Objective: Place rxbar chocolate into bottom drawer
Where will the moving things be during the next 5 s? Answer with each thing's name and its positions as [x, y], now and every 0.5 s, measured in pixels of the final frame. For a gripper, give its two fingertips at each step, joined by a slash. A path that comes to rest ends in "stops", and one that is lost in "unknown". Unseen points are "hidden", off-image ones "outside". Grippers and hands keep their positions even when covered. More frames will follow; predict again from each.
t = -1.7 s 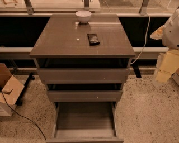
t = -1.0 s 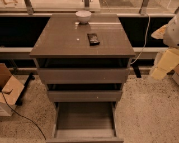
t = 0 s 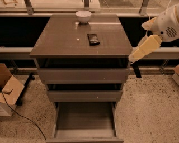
robot gripper with yellow fingers: [131, 59]/[142, 25] [124, 55]/[135, 26] [118, 50]/[128, 26] [111, 50]/[123, 28] [104, 49]/[116, 29] [98, 48]/[110, 29] [95, 48]/[107, 30] [91, 48]/[103, 31] [89, 48]/[100, 32] [88, 46]/[94, 36] [90, 45]/[93, 37]

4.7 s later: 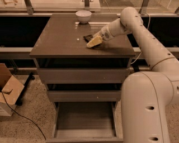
black rxbar chocolate bar: [91, 41] [94, 40] [96, 39] [100, 40] [107, 48] [111, 59] [110, 75] [109, 88] [107, 93] [105, 96] [101, 102]
robot gripper with yellow fingers: [88, 46]/[92, 38] [91, 44]/[94, 37] [94, 42]/[96, 37] [99, 43]/[100, 38] [107, 51]/[108, 45] [111, 63]/[113, 55] [110, 79]/[112, 71] [107, 92]/[111, 84] [105, 96]/[109, 89] [103, 99]/[107, 92] [99, 105]/[103, 98]

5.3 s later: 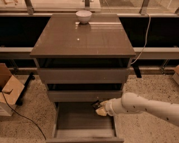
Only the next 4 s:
black rxbar chocolate bar: [99, 108] [98, 111] [98, 115] [97, 117] [96, 118] [97, 117] [97, 117] [97, 119] [96, 120]
robot gripper with yellow fingers: [97, 111]/[100, 104] [96, 115]/[100, 108] [96, 118]/[99, 112] [95, 121]/[98, 114] [95, 121]/[98, 114] [95, 120]/[98, 114] [95, 120]/[98, 114] [95, 122]/[98, 116] [94, 123]/[97, 117]

